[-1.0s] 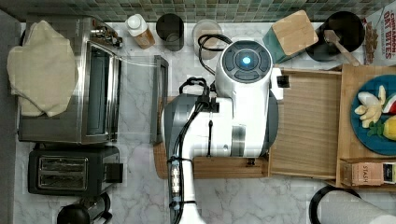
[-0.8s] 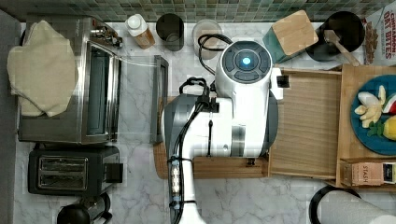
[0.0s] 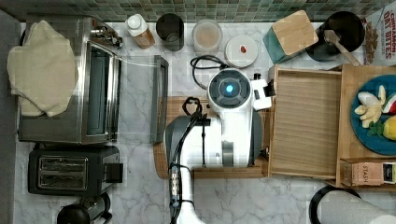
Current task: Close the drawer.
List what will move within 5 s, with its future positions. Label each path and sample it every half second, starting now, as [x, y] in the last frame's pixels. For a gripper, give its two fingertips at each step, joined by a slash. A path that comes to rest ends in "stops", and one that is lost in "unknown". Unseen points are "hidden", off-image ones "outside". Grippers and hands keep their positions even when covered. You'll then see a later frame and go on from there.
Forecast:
wooden drawer with black handle: [304, 123] [304, 123] [304, 123] [304, 123] [309, 123] [321, 123] [332, 124] [362, 125] [372, 126] stops
gripper: [234, 111]/[230, 108] [230, 126]/[225, 125] [234, 116]/[230, 116] [243, 117]/[238, 117] [250, 124]/[246, 124] [260, 123]/[255, 123] [278, 124]/[273, 125] [309, 127]/[304, 127] [318, 126]/[313, 127] stops

